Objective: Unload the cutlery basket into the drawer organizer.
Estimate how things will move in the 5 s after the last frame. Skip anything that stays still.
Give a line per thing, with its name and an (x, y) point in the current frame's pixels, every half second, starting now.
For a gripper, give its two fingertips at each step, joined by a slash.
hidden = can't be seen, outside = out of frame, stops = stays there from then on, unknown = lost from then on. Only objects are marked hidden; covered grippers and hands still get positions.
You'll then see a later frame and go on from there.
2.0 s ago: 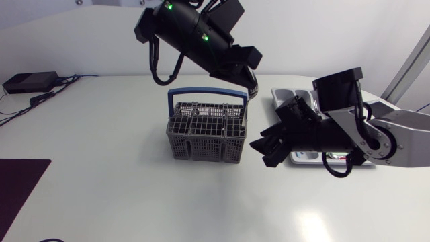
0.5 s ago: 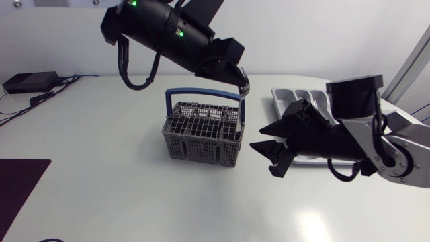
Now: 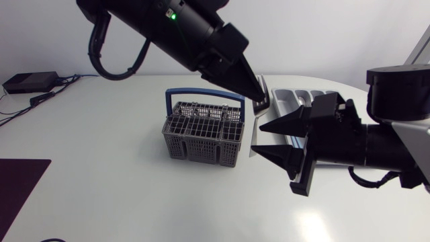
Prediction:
silver fork: (257, 117) (258, 122) (258, 127) (260, 130) (262, 131) (264, 132) (265, 132) (284, 116) (310, 93) (322, 89) (322, 93)
robot's left gripper: (259, 105)/(262, 106) (263, 114)/(266, 116) (263, 119)/(266, 121) (266, 118)/(270, 120) (271, 117)/(274, 119) (272, 119)/(275, 121) (253, 78)/(275, 89) (228, 77)/(254, 93) (217, 85)/(244, 104) (207, 90)/(233, 112) (196, 92)/(222, 115)
robot's right gripper: (250, 149)/(259, 129) (252, 152)/(257, 139) (251, 152)/(251, 151) (256, 155)/(260, 142) (248, 159)/(254, 139) (251, 151)/(252, 148) (260, 147)/(260, 147) (283, 127)/(283, 127) (310, 107)/(310, 107) (324, 99)/(324, 99) (328, 99)/(328, 99)

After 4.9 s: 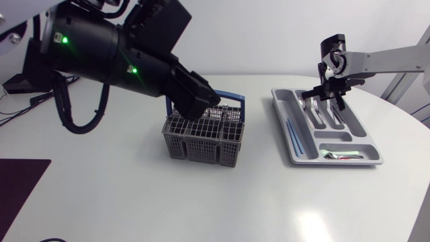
silver fork: (323, 91) (319, 104) (318, 109) (318, 111) (318, 111) hidden hidden hidden hidden hidden hidden
robot's left gripper: (199, 91)/(225, 114) (189, 93)/(215, 116) (188, 94)/(215, 117) (179, 88)/(205, 111) (150, 109)/(171, 133) (141, 118)/(161, 139) (137, 118)/(158, 139) (136, 120)/(154, 135) (150, 124)/(167, 138) (156, 125)/(173, 140) (155, 125)/(171, 139)
robot's right gripper: (329, 99)/(329, 99) (324, 106)/(324, 106) (320, 113)/(324, 112) (315, 97)/(328, 95) (272, 108)/(286, 104) (239, 120)/(245, 117) (234, 130)/(234, 130) (246, 116)/(246, 116) (251, 142)/(251, 142) (246, 131)/(246, 131) (244, 129)/(244, 129)

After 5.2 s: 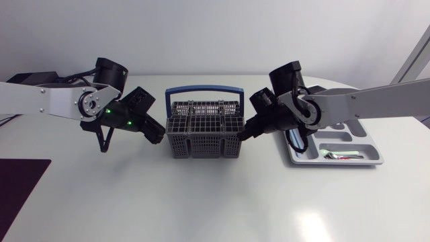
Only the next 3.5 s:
robot's left gripper: (155, 125)/(171, 139) (144, 119)/(162, 132) (124, 99)/(147, 114) (101, 95)/(129, 111) (71, 98)/(105, 117) (55, 109)/(93, 124) (53, 136)/(92, 143) (57, 151)/(94, 153)
robot's right gripper: (244, 129)/(244, 129) (258, 127)/(258, 127) (300, 106)/(305, 105) (326, 106)/(358, 96) (342, 114)/(383, 104) (349, 127)/(394, 117) (344, 142)/(386, 138) (338, 150)/(377, 150)

